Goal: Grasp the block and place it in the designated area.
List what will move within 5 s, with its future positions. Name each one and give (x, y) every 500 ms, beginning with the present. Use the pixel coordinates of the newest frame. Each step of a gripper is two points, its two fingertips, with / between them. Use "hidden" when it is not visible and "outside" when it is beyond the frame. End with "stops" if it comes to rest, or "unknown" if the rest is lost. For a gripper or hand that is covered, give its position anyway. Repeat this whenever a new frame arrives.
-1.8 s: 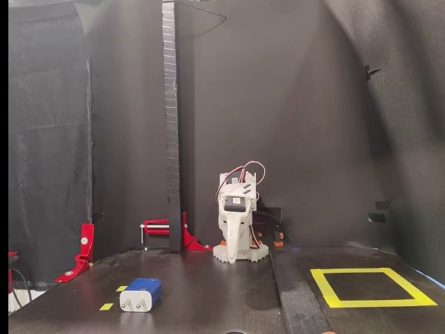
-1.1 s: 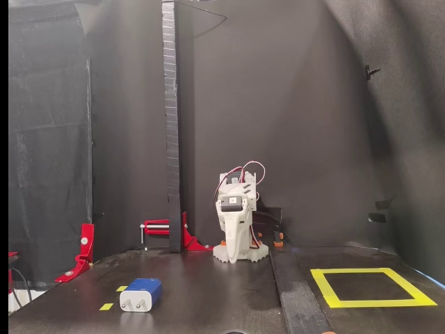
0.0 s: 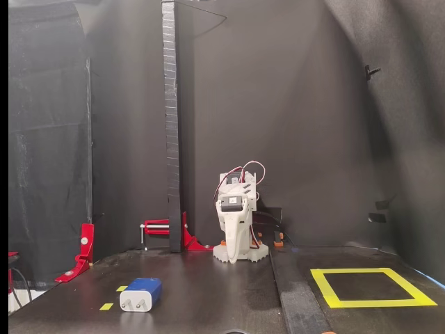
gripper: (234, 262)/(234, 262) (234, 262)/(234, 262) (233, 262)/(233, 262) (232, 255)/(232, 255) (229, 199)/(229, 199) (227, 184)/(227, 184) (170, 188)/(170, 188) (144, 185)/(144, 185) (139, 184)/(139, 184) (115, 188)/(115, 188) (125, 212)/(125, 212)

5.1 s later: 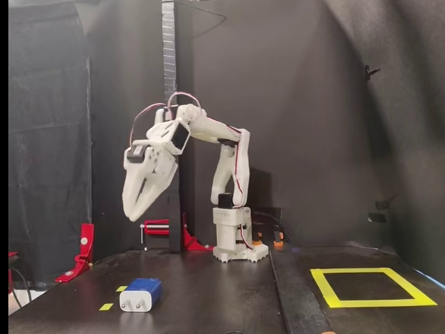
gripper: (129, 216)/(129, 216) (145, 239)/(145, 239) (143, 239)/(143, 239) (137, 239)/(137, 239) (143, 240)/(143, 240) (140, 241)/(175, 246) (135, 243)/(180, 248) (125, 272)/(170, 276) (126, 296)/(171, 297) (125, 305)/(171, 306) (125, 308)/(153, 309)

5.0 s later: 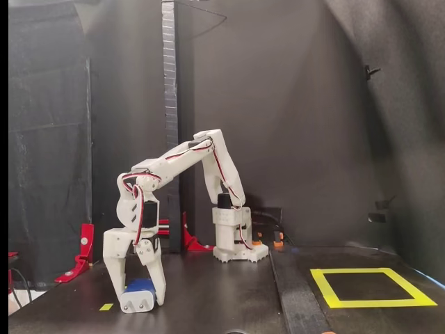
blue and white charger block: (139, 296) (143, 286) (154, 252) (165, 230) (205, 229) (270, 228) (323, 224) (344, 225) (352, 242) (355, 266) (354, 274)
gripper: (125, 308)/(153, 309) (128, 302)/(155, 302) (141, 261)/(168, 262) (153, 237)/(179, 238) (184, 240)/(211, 240) (260, 239)/(289, 239) (312, 234)/(340, 233) (330, 231)/(356, 230) (338, 253)/(365, 253) (339, 280)/(366, 283) (339, 283)/(366, 285)

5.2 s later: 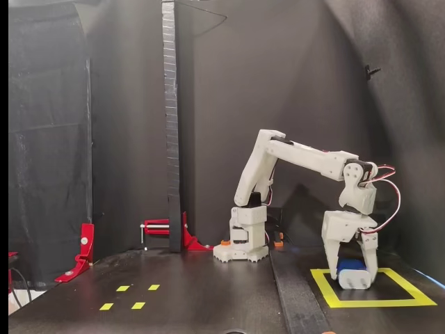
gripper: (338, 281)/(367, 285) (336, 278)/(383, 284) (333, 255)/(380, 258) (323, 222)/(368, 221) (324, 225)/(340, 225) (327, 224)/(327, 224) (331, 226)/(331, 226) (329, 227)/(329, 227) (280, 243)/(280, 243) (224, 248)/(224, 248) (213, 227)/(213, 227)

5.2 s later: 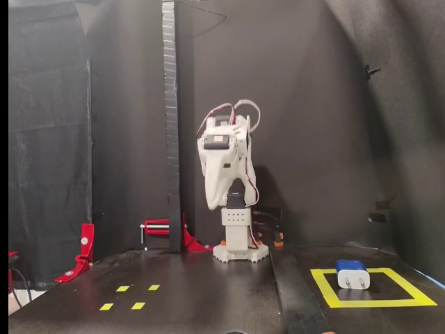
gripper: (212, 210)/(212, 210) (216, 186)/(216, 186) (223, 204)/(223, 204) (226, 238)/(226, 238) (231, 262)/(231, 262) stops

